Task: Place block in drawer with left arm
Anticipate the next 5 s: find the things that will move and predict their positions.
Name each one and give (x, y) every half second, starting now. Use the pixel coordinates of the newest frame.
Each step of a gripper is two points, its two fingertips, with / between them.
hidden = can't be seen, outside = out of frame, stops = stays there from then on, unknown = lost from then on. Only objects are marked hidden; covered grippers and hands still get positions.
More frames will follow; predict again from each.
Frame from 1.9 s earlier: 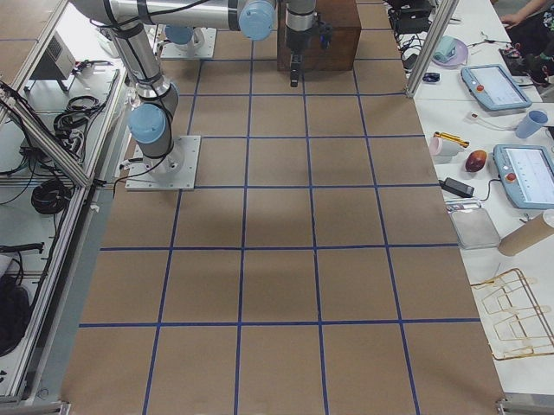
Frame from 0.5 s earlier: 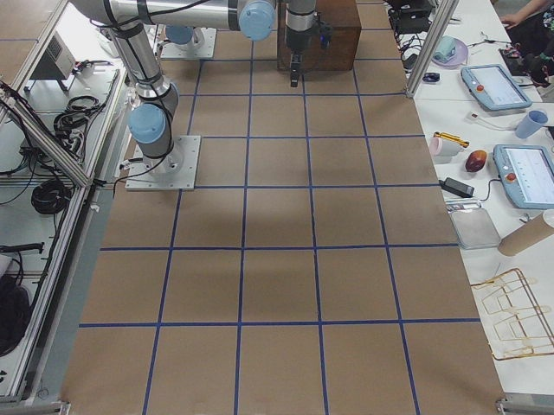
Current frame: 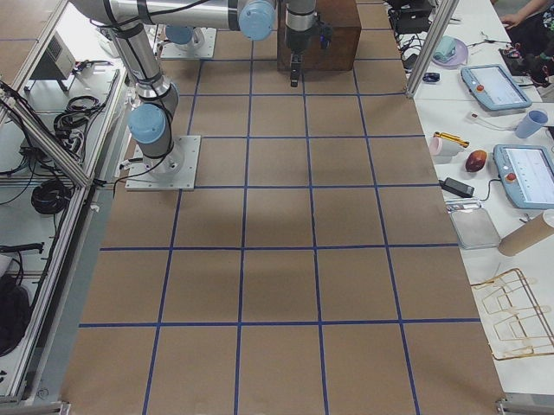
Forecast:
robot's left gripper: outside outside outside outside outside outside (308, 2)/(308, 4) stops

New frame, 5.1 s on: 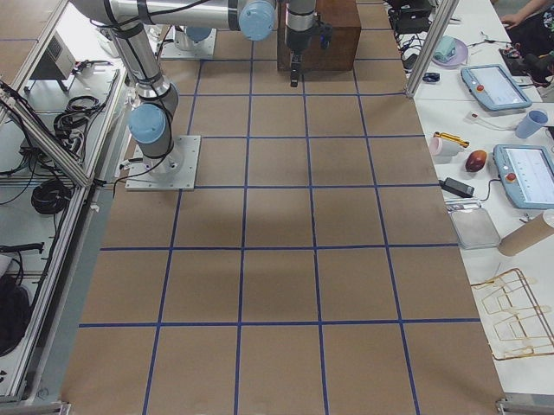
robot's left gripper: (306, 2)/(307, 4) outside/(305, 2) outside outside outside outside outside outside outside outside outside

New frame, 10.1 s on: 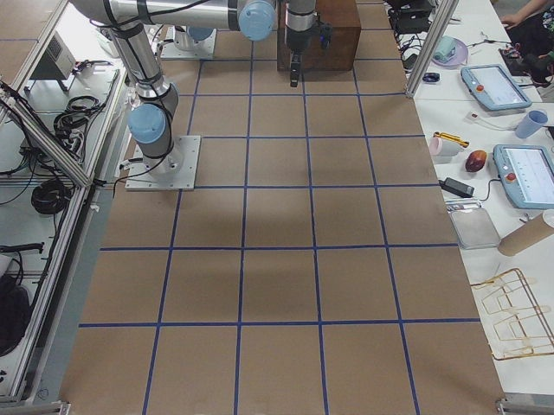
robot's left gripper: outside outside outside outside outside outside/(303, 1) outside outside outside outside outside

